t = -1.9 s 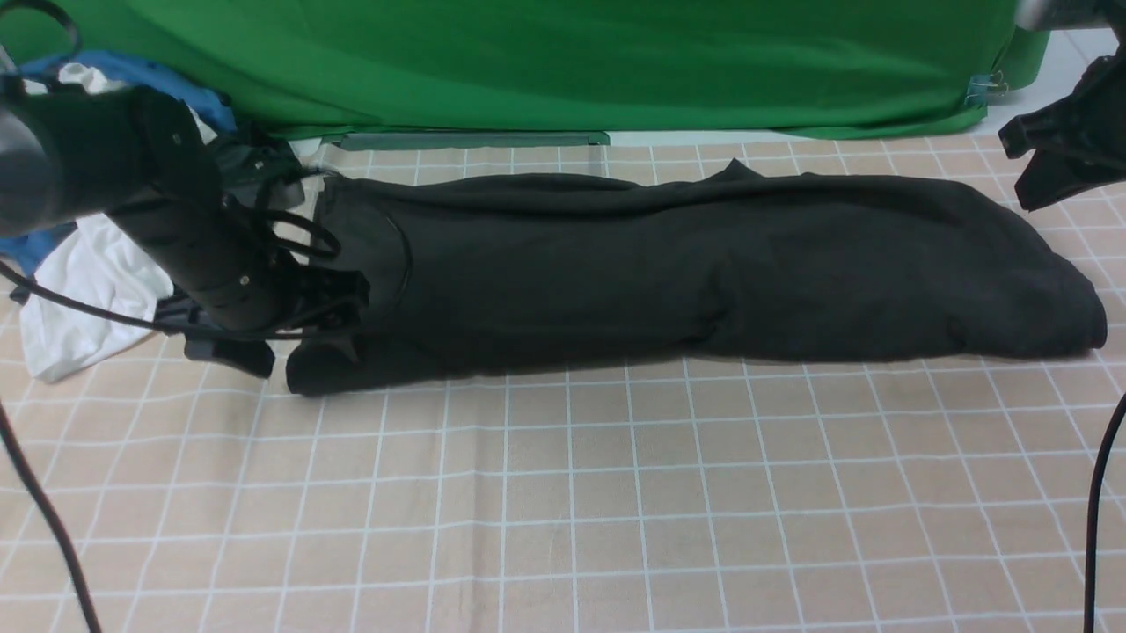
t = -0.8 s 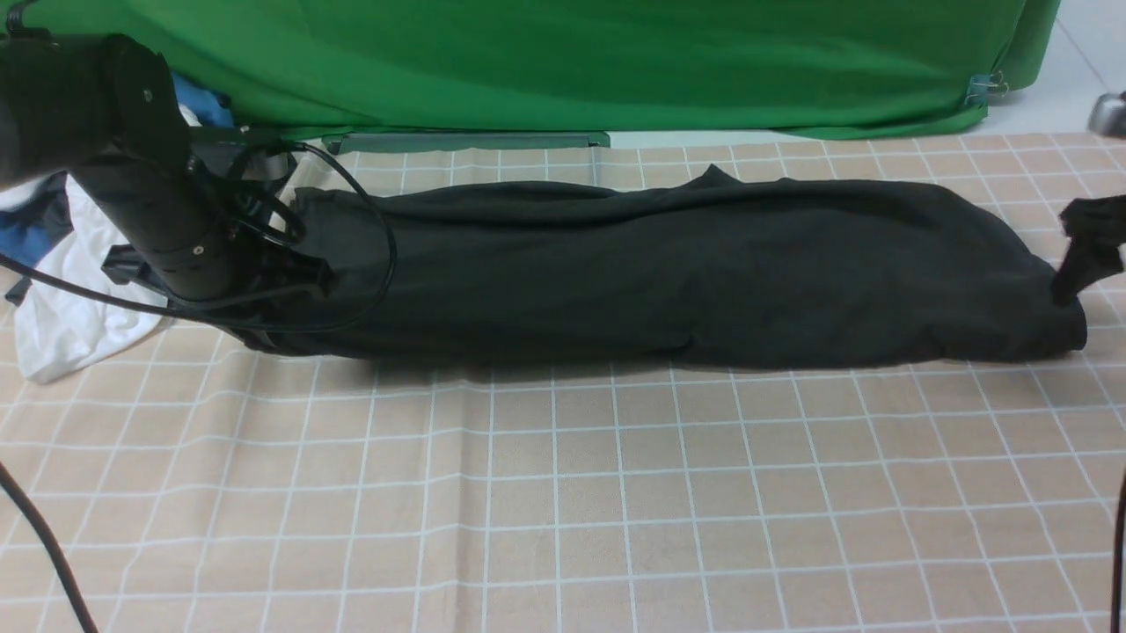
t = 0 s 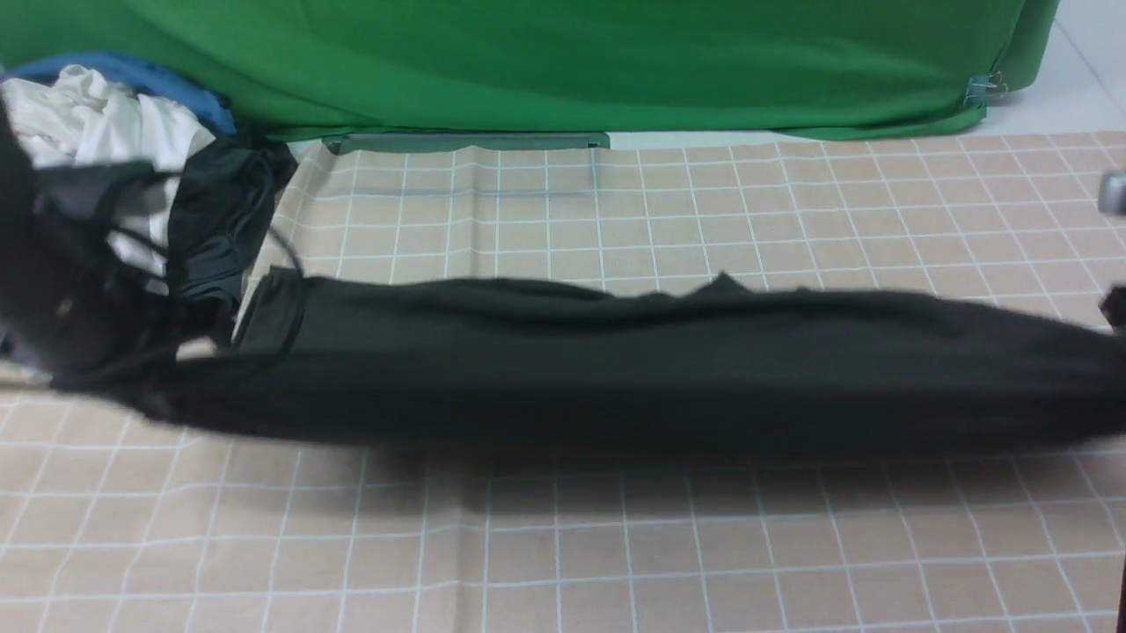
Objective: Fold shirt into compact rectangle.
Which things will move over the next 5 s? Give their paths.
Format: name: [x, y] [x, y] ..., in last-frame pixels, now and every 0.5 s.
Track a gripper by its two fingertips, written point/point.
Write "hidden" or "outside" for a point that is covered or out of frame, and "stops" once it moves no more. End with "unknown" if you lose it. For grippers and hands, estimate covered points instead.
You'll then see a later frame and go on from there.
dark grey shirt: [642, 369] [634, 435] [626, 500] [625, 513] stops
robot's left gripper: [167, 396]/[172, 396] [86, 576]/[110, 574] [160, 454]/[200, 448] [334, 494]/[336, 494] [338, 492]/[340, 492] [345, 491]/[347, 491] [402, 537]/[404, 537] [410, 563]/[413, 563] [411, 562]/[414, 562] [397, 467]/[400, 468] [371, 424]/[373, 424]
robot's right gripper: outside outside [1033, 401]/[1048, 402] [740, 435]/[743, 433] [708, 349]/[712, 347] [887, 332]/[891, 330] outside outside outside outside [1118, 554]/outside

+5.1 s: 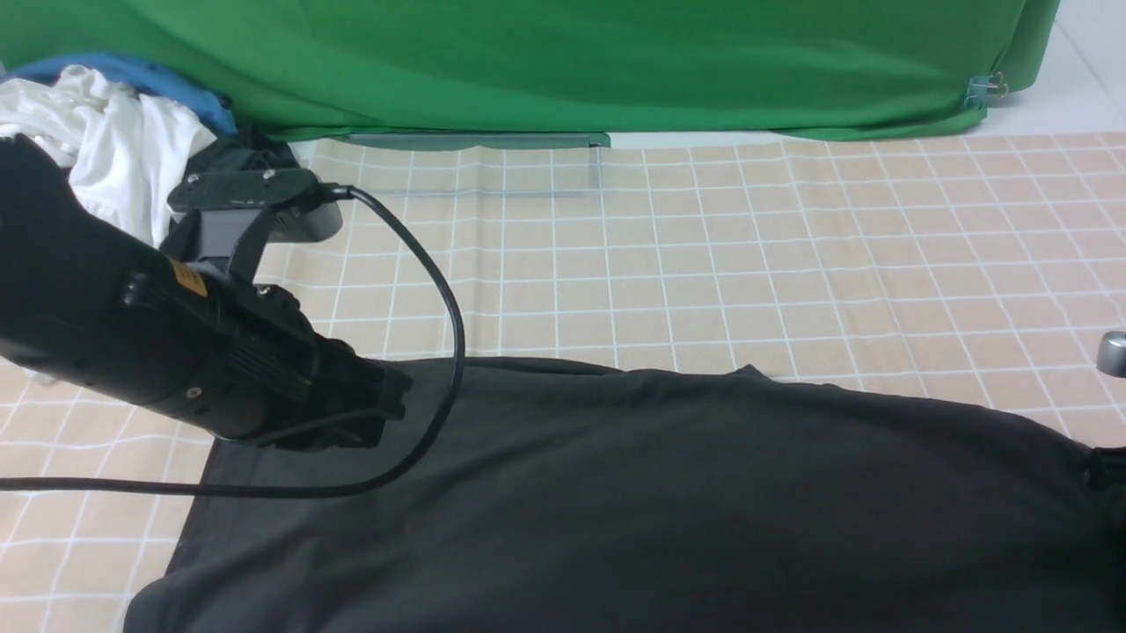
dark grey shirt: [625, 513] [674, 511] [664, 506] [576, 494] [523, 501] stops
robot's left gripper: [369, 427]/[372, 428] [365, 442]/[367, 442] [275, 421]/[279, 421] [142, 350]/[146, 350] [142, 351]/[146, 351] [154, 360]/[157, 360] [351, 502]/[354, 502] [312, 615]/[315, 615] [345, 546]/[348, 546] [298, 542]/[300, 542] [250, 504]/[253, 504]
robot's right gripper: outside outside [1072, 351]/[1090, 353] [609, 344]/[627, 344] [335, 449]/[361, 448] [411, 385]/[457, 366] [683, 366]/[688, 364] [720, 534]/[725, 531] [697, 589]/[701, 586] [735, 525]/[740, 522] [709, 372]/[777, 361]

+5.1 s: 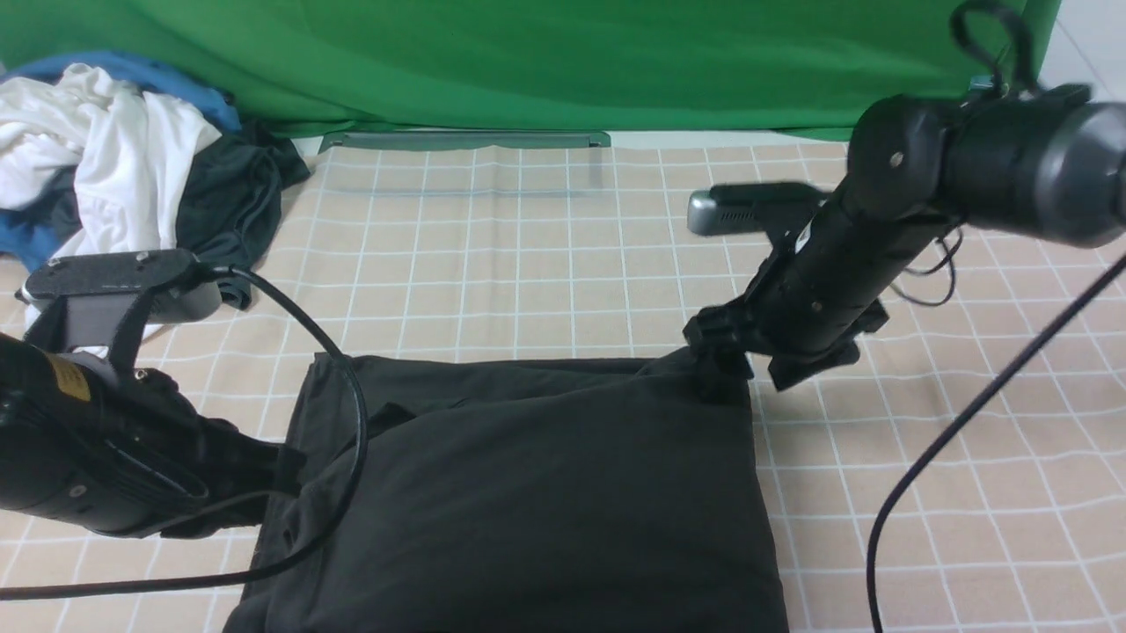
dark grey shirt: [524, 501] [563, 478] [638, 421] stops
robot's left gripper: [250, 504]/[253, 504] [249, 506]/[252, 507] [246, 515]/[249, 515] [204, 467]/[207, 467] outside [45, 470]/[49, 470] [1, 391]/[4, 392] [1, 417]/[5, 417] [45, 532]/[49, 532] stops
robot's right gripper: [701, 386]/[772, 376] [721, 354]/[738, 353] [808, 294]/[849, 294] [1079, 35]/[1086, 33] outside outside outside outside outside outside outside

